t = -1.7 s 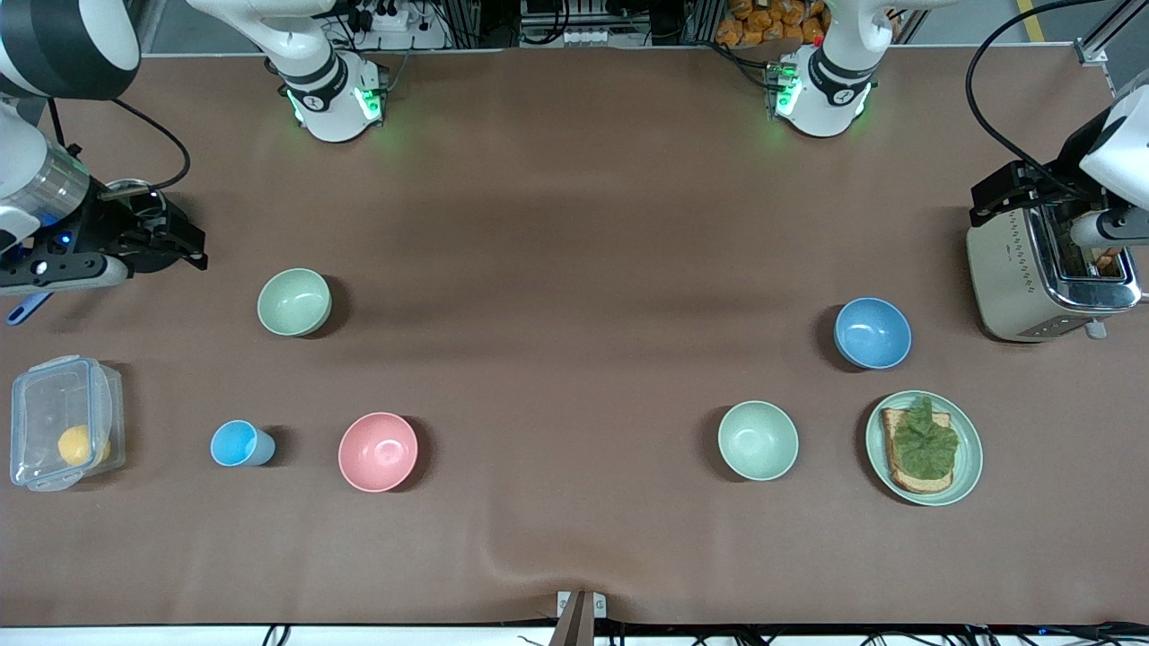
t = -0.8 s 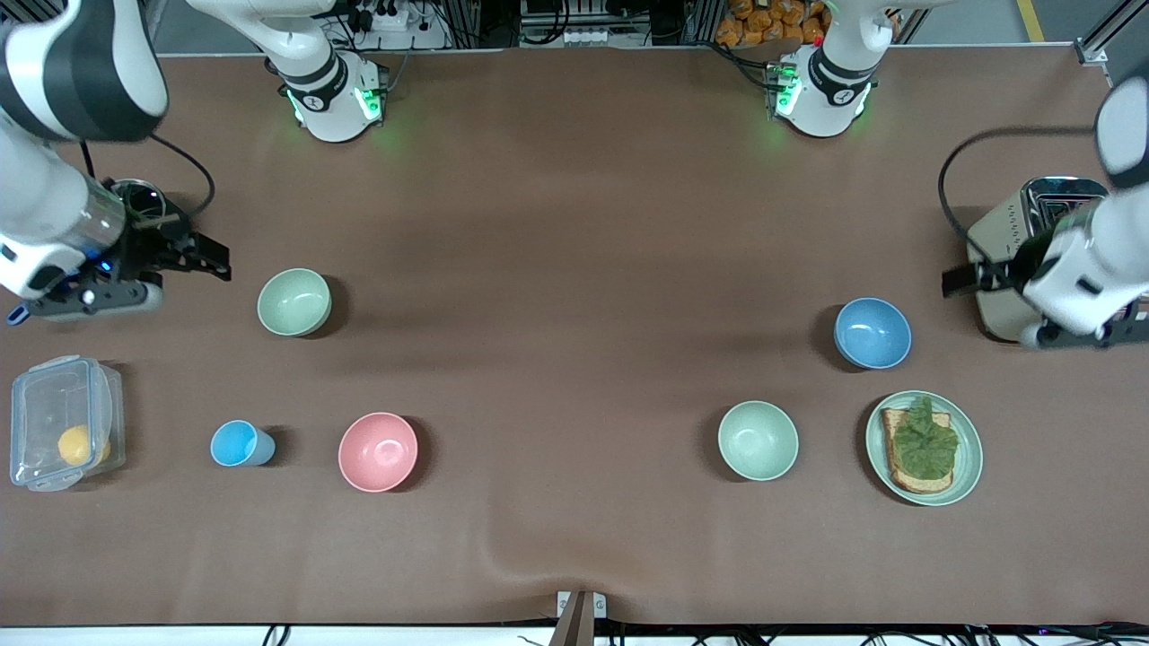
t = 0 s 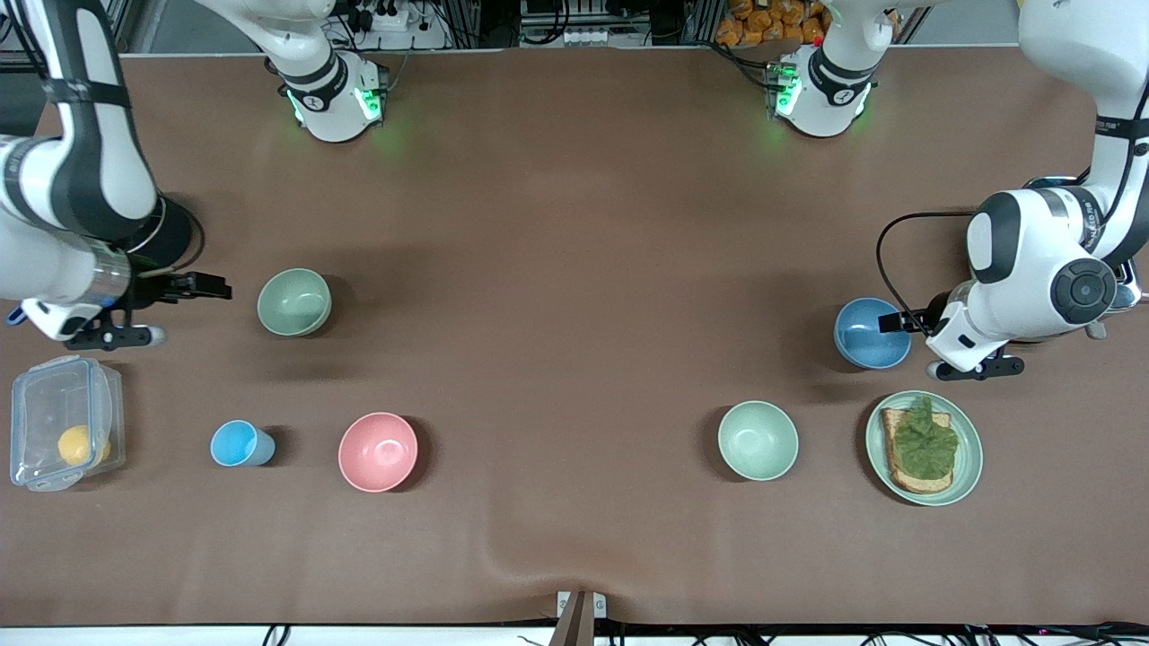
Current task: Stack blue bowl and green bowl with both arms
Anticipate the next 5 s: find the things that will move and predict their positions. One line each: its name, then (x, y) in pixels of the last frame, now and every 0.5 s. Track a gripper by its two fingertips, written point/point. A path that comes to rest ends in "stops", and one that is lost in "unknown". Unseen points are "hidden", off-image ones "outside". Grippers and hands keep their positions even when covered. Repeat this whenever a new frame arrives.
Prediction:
green bowl: (294, 301) (294, 301) (293, 300) (299, 297) (356, 292) (416, 286) (491, 281) (556, 277) (563, 283) stops
blue bowl: (873, 334) (873, 334) (873, 334) (872, 334) (870, 341) (864, 347) (838, 349) (808, 350) (750, 339) (701, 327) (664, 322)
robot's left gripper: (885, 327)/(935, 322) (876, 325)/(918, 320) (883, 328)/(920, 322) (889, 328)/(904, 325) (896, 335)/(899, 335) (899, 344)/(902, 344) (893, 347)/(896, 347) (833, 349)/(836, 349) (780, 338)/(783, 338) (735, 325)/(737, 325) (700, 318)/(703, 318)
robot's right gripper: (177, 298)/(227, 294) (222, 299)/(267, 296) (238, 305)/(271, 302) (265, 299)/(267, 299) (310, 283)/(312, 283) (392, 268)/(394, 269) (498, 256)/(499, 257) (541, 258)/(542, 259) (547, 261)/(552, 266) (535, 246)/(557, 278) (506, 258)/(521, 302)

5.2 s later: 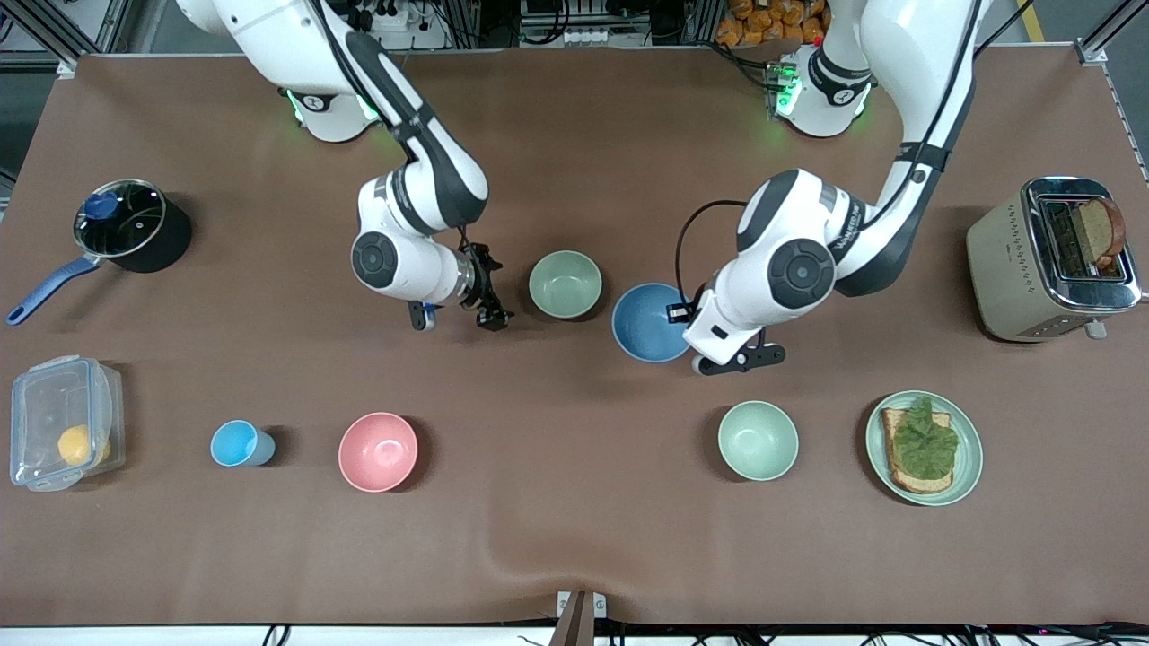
blue bowl: (652, 321) (633, 312) (616, 301) (593, 289) (571, 279) stops
robot's left gripper: (689, 317)/(692, 316) (675, 309)/(677, 308) (653, 293)/(655, 293) (629, 281)/(631, 281) (607, 272)/(609, 272) (592, 273)/(595, 273) (591, 274)/(594, 274) (585, 276)/(603, 271) (575, 290)/(620, 276) (686, 306)/(737, 282) (805, 296)/(861, 267)
robot's right gripper: (499, 269)/(510, 313) (518, 281)/(522, 325) (520, 279)/(523, 323) (522, 277)/(527, 321) (523, 276)/(527, 320) (523, 276)/(527, 320) (523, 276)/(528, 320) (523, 276)/(528, 320) (518, 269)/(526, 313) (435, 259)/(455, 301) (340, 249)/(374, 289)

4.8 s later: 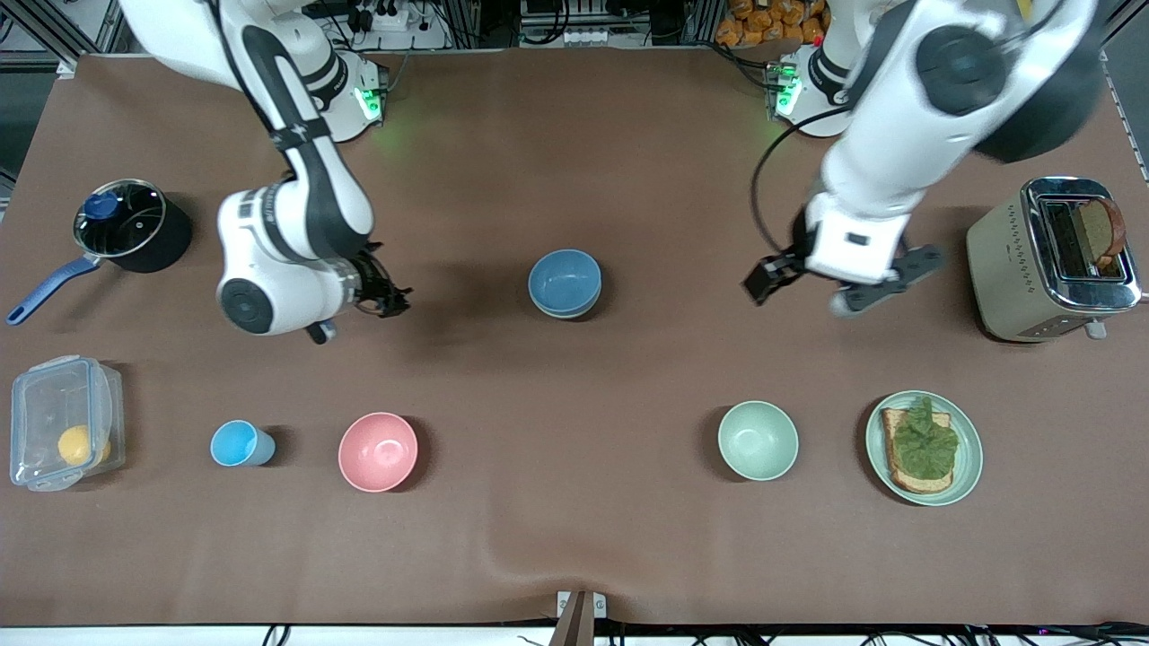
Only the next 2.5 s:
robot's left gripper: (757, 300)/(811, 272) (865, 297)/(926, 273) (948, 281)/(1018, 270) (952, 254)/(1025, 243) (957, 239)/(1031, 231) (958, 232)/(1033, 224)
robot's right gripper: (380, 247)/(408, 289) (269, 265)/(313, 295) (160, 296)/(211, 300) (123, 292)/(181, 291) (104, 299)/(169, 293) (111, 302)/(177, 294)

